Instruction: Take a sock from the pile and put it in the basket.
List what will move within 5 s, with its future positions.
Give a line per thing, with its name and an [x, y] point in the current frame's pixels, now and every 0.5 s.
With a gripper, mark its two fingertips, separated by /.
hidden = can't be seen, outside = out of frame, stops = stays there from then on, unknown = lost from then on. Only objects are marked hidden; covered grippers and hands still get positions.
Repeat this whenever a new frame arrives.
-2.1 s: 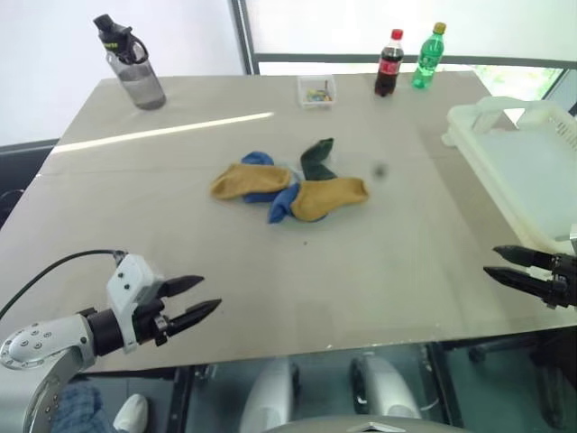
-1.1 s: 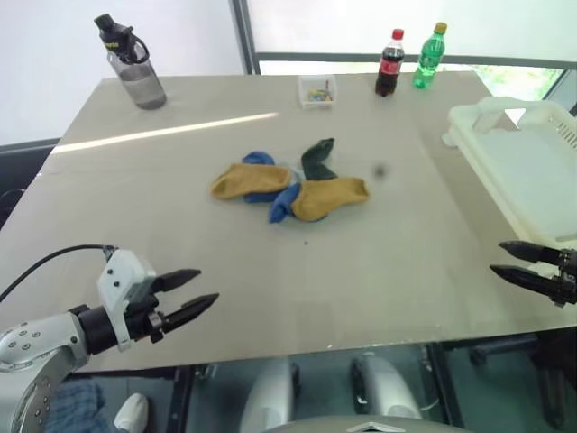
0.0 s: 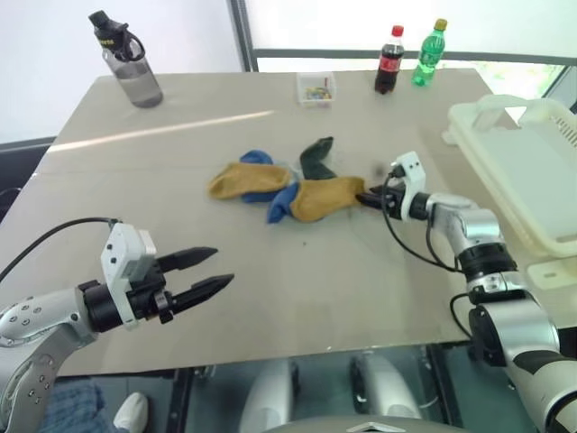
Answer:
mustard yellow sock: [328, 196] [345, 210] [372, 227] [436, 217] [405, 223] [378, 232] [354, 248] [351, 248] [350, 250] stops
blue sock: [294, 203] [299, 209] [306, 216] [308, 217] [305, 217] [305, 216] [303, 215] stops
white plastic basket: [531, 173] [529, 172] [527, 171] [530, 153] [514, 166] [508, 176] [508, 177] [508, 176] [513, 177] [517, 178] [518, 179]
left gripper: [218, 250]/[234, 275] [222, 251]/[238, 276] [227, 252]/[243, 278] [230, 253]/[244, 279] [235, 254]/[248, 280] [236, 255]/[249, 280] [239, 252]/[251, 277] [241, 251]/[254, 276] [243, 250]/[255, 276] [245, 250]/[257, 276] [243, 247]/[256, 272]
right gripper: [369, 189]/[355, 196] [388, 205]/[383, 209] [416, 221]/[412, 223] [482, 193]/[479, 196] [409, 213]/[406, 216] [352, 241]/[349, 244] [328, 248]/[323, 252] [378, 235]/[371, 240] [378, 235]/[367, 244] [379, 235]/[364, 247] [388, 206]/[375, 222]

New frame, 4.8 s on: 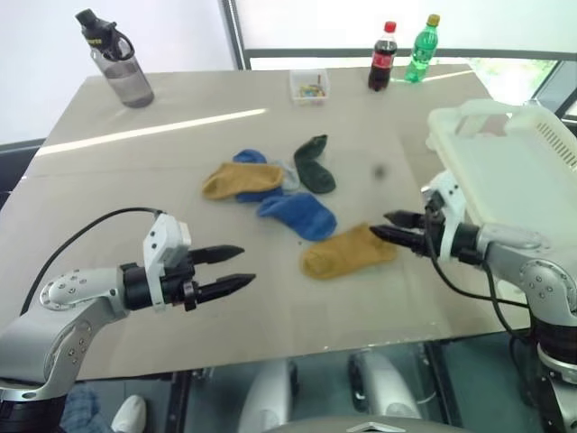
mustard yellow sock: [242, 180] [242, 180] [245, 179] [248, 178] [250, 178] [257, 178] [290, 181] [358, 165] [314, 219] [309, 223] [307, 224]
blue sock: [299, 215] [299, 215] [302, 215] [305, 214] [310, 214] stops
left gripper: [245, 250]/[257, 275] [241, 242]/[253, 266] [231, 221]/[248, 242] [259, 189]/[278, 206] [279, 173]/[299, 188] [291, 179]/[296, 182] [322, 177]/[327, 180] [379, 129]/[382, 132] [291, 198]/[295, 201] [278, 212]/[280, 215] [275, 216]/[278, 218]
right gripper: [383, 215]/[369, 228] [395, 193]/[384, 214] [396, 197]/[385, 217] [398, 198]/[386, 219] [401, 199]/[388, 219] [401, 199]/[388, 220] [401, 198]/[388, 219] [400, 197]/[386, 216] [400, 196]/[386, 216] [367, 207]/[352, 221] [343, 227]/[329, 237]

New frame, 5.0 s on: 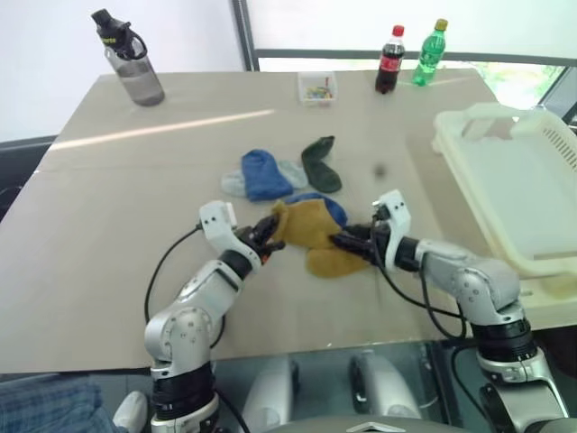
mustard yellow sock: [307, 224] [306, 225] [309, 222] [331, 227] [350, 240] [354, 247] [352, 236] stops
left gripper: [275, 216]/[278, 218] [270, 217]/[273, 220] [270, 216]/[273, 219] [294, 219]/[297, 221] [315, 232]/[318, 234] [325, 238]/[326, 241] [316, 231]/[319, 234] [322, 239]/[325, 241] [313, 235]/[316, 238] [305, 232]/[307, 234] [306, 233]/[309, 235]
right gripper: [343, 227]/[329, 237] [341, 225]/[333, 230] [344, 216]/[340, 219] [366, 209]/[362, 212] [381, 221]/[377, 224] [384, 233]/[380, 235] [389, 217]/[387, 220] [388, 226]/[384, 228] [390, 227]/[386, 230] [392, 229]/[388, 232] [393, 230]/[390, 233]

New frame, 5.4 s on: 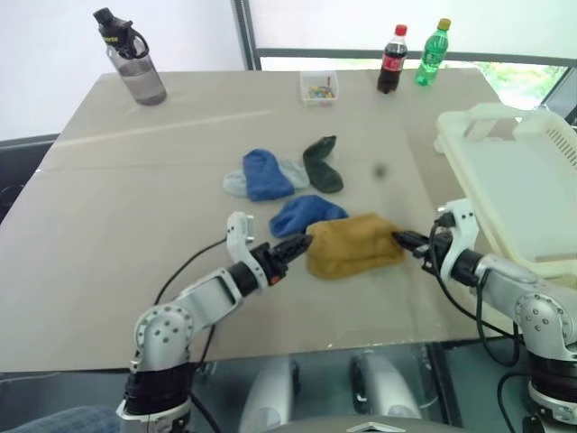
mustard yellow sock: [353, 252] [354, 252] [354, 253] [355, 253] [355, 254] [356, 254] [357, 254] [355, 253] [356, 253] [357, 253] [366, 250]
mustard yellow sock: [352, 238] [354, 239] [355, 243] [356, 248] [356, 250] [357, 252] [358, 253] [356, 252] [357, 252] [357, 252] [366, 247]
left gripper: [310, 235]/[313, 237] [310, 238]/[312, 241] [310, 246]/[312, 249] [310, 254]/[312, 257] [311, 258]/[313, 261] [314, 260]/[317, 262] [317, 261]/[320, 263] [311, 260]/[313, 262] [324, 259]/[326, 262] [337, 257]/[340, 261] [355, 241]/[358, 244]
right gripper: [395, 232]/[391, 235] [396, 232]/[393, 234] [398, 234]/[395, 237] [400, 236]/[397, 239] [405, 235]/[393, 240] [397, 222]/[379, 232] [376, 235]/[359, 248] [375, 240]/[357, 254] stops

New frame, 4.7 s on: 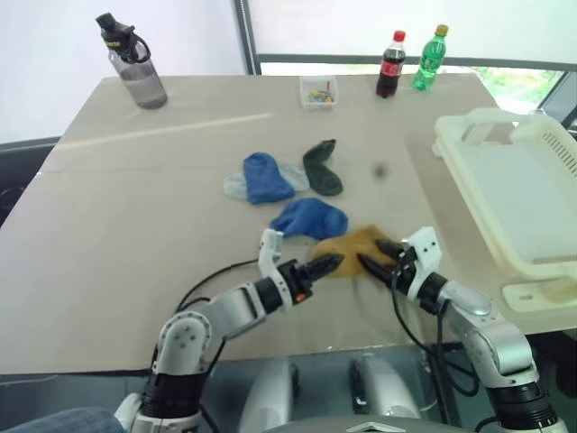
mustard yellow sock: [358, 253] [371, 248] [375, 251] [379, 253] [380, 253] [380, 253] [381, 253] [382, 252] [381, 251] [392, 247] [447, 195]
mustard yellow sock: [358, 251] [370, 245] [374, 248] [378, 250] [380, 250] [380, 251] [380, 251] [381, 250] [380, 249] [391, 245] [446, 193]
blue sock: [309, 218] [310, 218] [311, 218] [318, 216] stops
white plastic basket: [522, 188] [522, 188] [522, 188] [525, 187] [525, 187] [525, 187] [525, 187] [523, 187] [522, 187] [526, 185] [535, 172]
left gripper: [342, 254]/[344, 257] [362, 235]/[364, 237] [375, 237]/[377, 241] [388, 242]/[390, 245] [398, 240]/[400, 243] [397, 241]/[400, 243] [397, 242]/[399, 244] [367, 244]/[381, 257] [344, 244]/[359, 287] [320, 237]/[329, 285] [287, 207]/[298, 253]
right gripper: [375, 241]/[357, 254] [375, 242]/[359, 256] [405, 242]/[386, 260] [439, 243]/[418, 253] [450, 241]/[419, 251] [421, 242]/[394, 252] [405, 247]/[380, 256] [399, 250]/[386, 255] [392, 250]/[386, 253] [405, 247]/[400, 250] [460, 196]/[456, 199]

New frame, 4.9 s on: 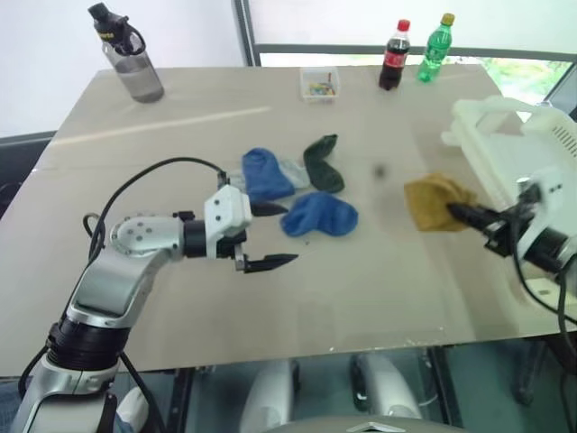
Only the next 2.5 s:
mustard yellow sock: [438, 203] [484, 161] [436, 199] [387, 236] [418, 229] [496, 200]
mustard yellow sock: [437, 201] [483, 160] [435, 197] [387, 234] [417, 227] [496, 199]
white plastic basket: [533, 177] [542, 151] [528, 164] [513, 177] stops
left gripper: [288, 210]/[299, 256] [282, 195]/[292, 241] [286, 194]/[295, 239] [290, 192]/[299, 238] [291, 190]/[300, 236] [292, 187]/[301, 234]
right gripper: [452, 204]/[447, 207] [494, 163]/[490, 167] [447, 199]/[442, 202] [400, 235]/[395, 237] [430, 225]/[424, 229] [506, 196]/[500, 200]

